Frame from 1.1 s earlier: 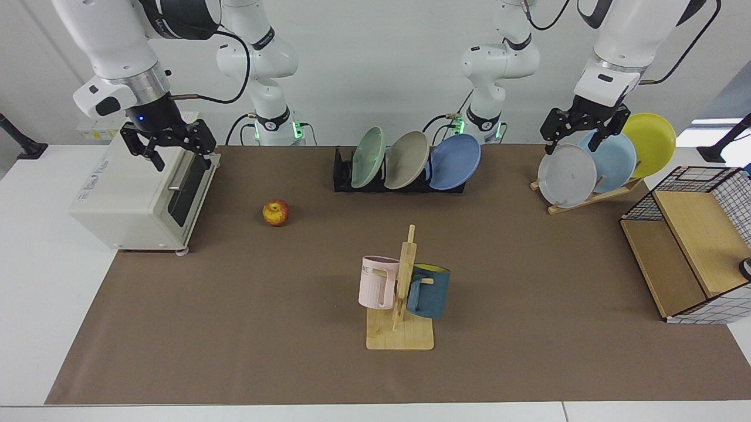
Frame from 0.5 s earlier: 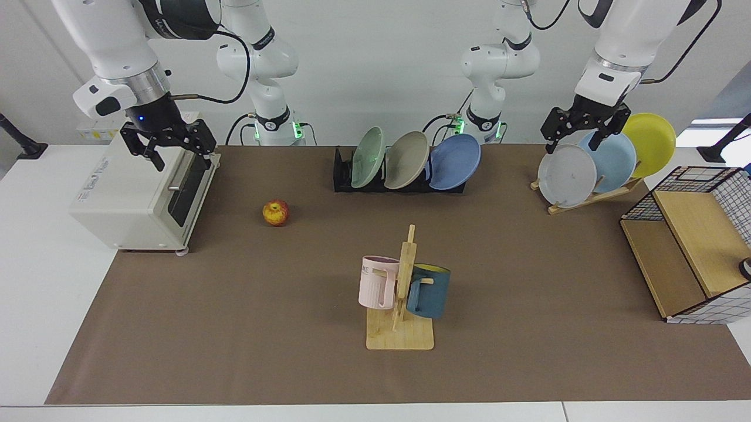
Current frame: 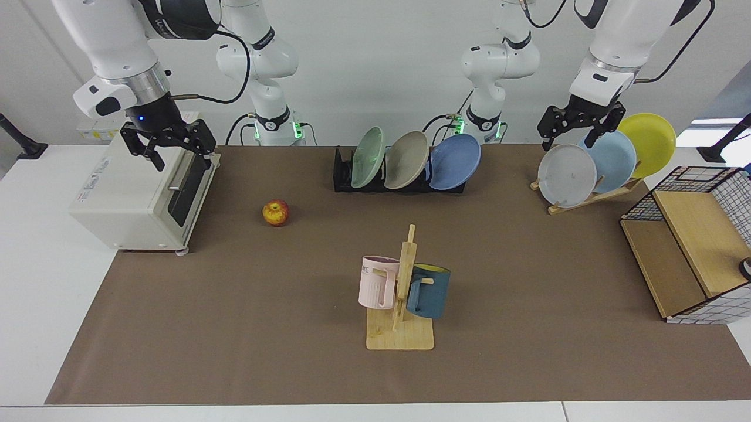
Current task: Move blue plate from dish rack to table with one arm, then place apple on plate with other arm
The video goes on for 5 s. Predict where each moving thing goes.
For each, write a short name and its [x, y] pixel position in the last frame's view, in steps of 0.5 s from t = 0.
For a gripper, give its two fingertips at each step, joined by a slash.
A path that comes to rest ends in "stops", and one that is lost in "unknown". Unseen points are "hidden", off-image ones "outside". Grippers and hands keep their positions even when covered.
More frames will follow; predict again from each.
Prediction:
blue plate: [453, 162] [453, 162] [453, 162] [453, 162] [453, 162] [454, 157] [452, 174] [427, 202] [384, 218] [389, 222] [396, 225]
red-yellow apple: [275, 212] [275, 212] [275, 212] [275, 212] [275, 212] [275, 212] [275, 212] [276, 212] [276, 211] [258, 197] [243, 180]
left gripper: [160, 170]/[208, 166] [159, 170]/[207, 166] [162, 171]/[209, 168] [192, 180]/[235, 183] [233, 202]/[270, 207] [253, 209]/[288, 213] [257, 214]/[290, 217] [261, 217]/[292, 220] [264, 215]/[292, 218] [244, 199]/[276, 204] [225, 182]/[262, 187]
right gripper: [546, 150]/[589, 147] [517, 146]/[560, 142] [469, 156]/[506, 149] [470, 158]/[500, 151] [474, 155]/[485, 153] [471, 140]/[477, 139] [475, 155]/[481, 153] [456, 188]/[462, 186] [411, 208]/[416, 208] [416, 214]/[420, 213] [422, 217]/[431, 217]

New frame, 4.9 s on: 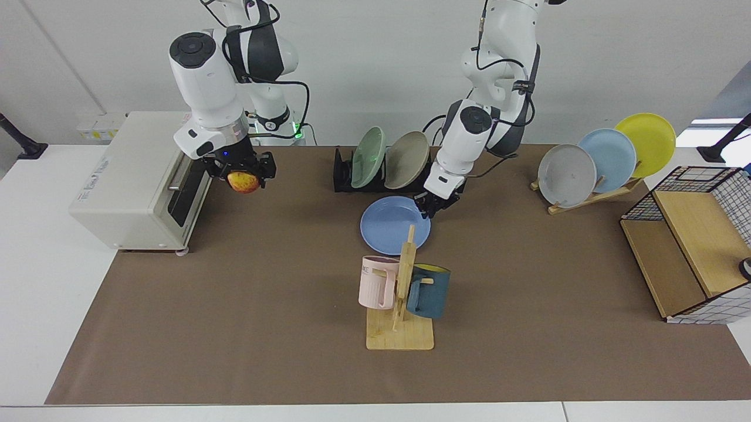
red-yellow apple: [243, 179] [249, 182] [268, 185] [321, 195] [367, 207] [401, 216] stops
left gripper: [225, 182]/[262, 186] [233, 185]/[269, 189] [254, 192]/[287, 192] [307, 201]/[338, 201] [353, 213]/[384, 213] [388, 222]/[416, 223] [386, 226]/[415, 226] [378, 215]/[414, 220] [320, 214]/[362, 216] [226, 211]/[273, 205] [178, 189]/[227, 185]
right gripper: [422, 217]/[428, 217] [431, 211]/[458, 209] [467, 195]/[507, 191] [529, 166]/[573, 163] [545, 158]/[589, 155] stops

